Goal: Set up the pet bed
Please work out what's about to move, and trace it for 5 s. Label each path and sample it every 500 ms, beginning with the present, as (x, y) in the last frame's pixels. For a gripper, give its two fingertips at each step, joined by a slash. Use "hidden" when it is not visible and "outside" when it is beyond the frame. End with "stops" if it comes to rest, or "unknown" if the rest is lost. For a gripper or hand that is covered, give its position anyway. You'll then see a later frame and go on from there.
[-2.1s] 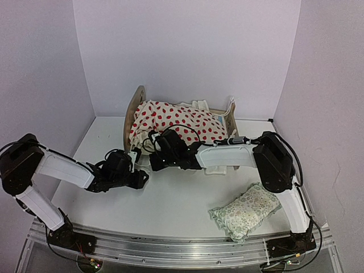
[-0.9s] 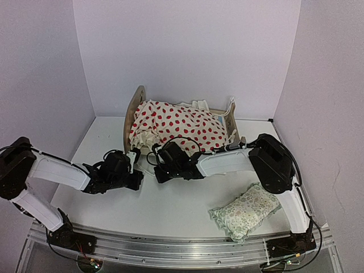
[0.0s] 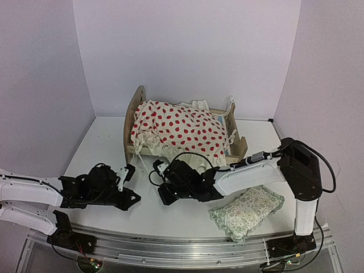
robot's left gripper: (139, 199)/(139, 199) (125, 192)/(139, 196) (129, 169)/(142, 171) (139, 175)/(149, 177) (144, 172)/(147, 173) (139, 182)/(139, 182) (138, 180)/(138, 180) (139, 174)/(139, 174) (129, 177)/(129, 177) (135, 179)/(135, 179) (138, 179)/(138, 179)
robot's right gripper: (160, 191)/(160, 191) (158, 185)/(158, 185) (154, 166)/(154, 166) (164, 158)/(164, 158) (163, 159)/(163, 159) (156, 165)/(156, 165) (145, 179)/(146, 178) (149, 178)/(159, 175) (145, 168)/(156, 165) (147, 167)/(158, 165) (138, 162)/(149, 162)

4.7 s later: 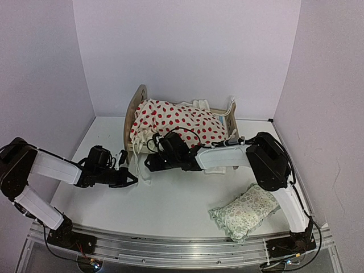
wooden pet bed frame: (183, 129) (183, 129) (183, 129) (183, 129) (183, 130) (184, 135) (185, 141) (188, 140) (187, 140) stops
strawberry-print cushion with ties: (179, 130) (179, 130) (179, 130) (179, 130) (179, 130) (180, 138) (181, 144) (185, 142) (184, 142) stops
robot's left gripper: (137, 180)/(137, 180) (139, 179)/(139, 179) (140, 178)/(140, 178) (139, 178)/(141, 178) (115, 172)/(127, 169) (113, 177)/(122, 175) (130, 193)/(138, 195) (143, 194)/(150, 196) (146, 188)/(155, 189) (129, 191)/(137, 193) (139, 182)/(147, 188)
robot's right gripper: (145, 164)/(157, 163) (137, 163)/(147, 163) (135, 161)/(140, 161) (137, 161)/(137, 161) (136, 160)/(136, 160) (141, 174)/(142, 174) (150, 183)/(151, 183) (152, 183)/(153, 183) (149, 181)/(149, 181) (136, 182)/(137, 182) (149, 178)/(149, 178)

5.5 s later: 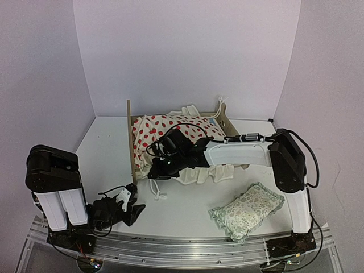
robot's left gripper: (137, 199)/(145, 206) (139, 196)/(149, 205) (144, 194)/(153, 203) (147, 189)/(156, 198) (151, 189)/(159, 197) (154, 190)/(154, 190) (150, 191)/(150, 191) (152, 178)/(152, 178) (147, 176)/(147, 176) (143, 183)/(144, 183) (142, 187)/(144, 188)
robot's right gripper: (150, 176)/(151, 177) (149, 175)/(149, 175) (149, 176)/(149, 176) (153, 185)/(154, 185) (152, 184)/(153, 184) (152, 184)/(152, 184) (147, 183)/(156, 185) (151, 176)/(158, 176) (149, 173)/(156, 173) (148, 175)/(155, 176) (143, 179)/(149, 179)

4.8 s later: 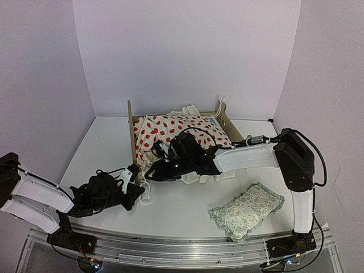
robot's left gripper: (142, 188)/(144, 189) (142, 188)/(143, 189) (142, 188)/(143, 189) (142, 187)/(143, 188) (141, 186)/(142, 186) (139, 180)/(141, 180) (148, 177)/(149, 178) (151, 177)/(151, 177) stops
robot's right gripper: (146, 176)/(154, 177) (141, 180)/(147, 180) (139, 175)/(142, 175) (139, 178)/(144, 177) (141, 177)/(141, 177) (148, 179)/(149, 179) (150, 182)/(151, 182) (144, 189)/(148, 187) (157, 184)/(162, 181) (157, 176)/(163, 174) (154, 178)/(158, 177)

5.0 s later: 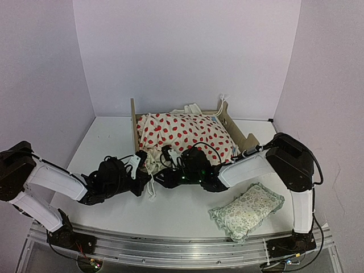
robot's left gripper: (151, 176)/(151, 176) (151, 175)/(151, 175) (150, 175)/(150, 175) (147, 174)/(150, 175) (145, 172)/(152, 176) (139, 168)/(146, 171) (136, 173)/(143, 176) (134, 184)/(144, 188) (136, 183)/(146, 187) (140, 175)/(148, 179) (141, 175)/(149, 179)
robot's right gripper: (153, 178)/(158, 177) (151, 178)/(155, 177) (149, 178)/(152, 178) (151, 178)/(151, 178) (150, 175)/(151, 175) (149, 174)/(149, 174) (150, 176)/(150, 176) stops

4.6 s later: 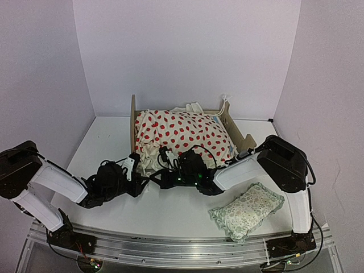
robot's left gripper: (140, 175)/(148, 179) (141, 175)/(149, 179) (134, 169)/(143, 174) (134, 175)/(142, 179) (137, 173)/(145, 178) (139, 167)/(147, 173) (139, 168)/(146, 173) (140, 167)/(144, 170) (142, 167)/(142, 167) (140, 165)/(140, 165) (132, 168)/(132, 168)
robot's right gripper: (151, 178)/(151, 177) (152, 178)/(152, 178) (153, 172)/(153, 172) (150, 163)/(150, 163) (150, 162)/(150, 162) (150, 162)/(151, 162) (150, 162)/(150, 162) (150, 162)/(150, 162) (151, 163)/(151, 163) (153, 162)/(153, 162) (158, 165)/(158, 165)

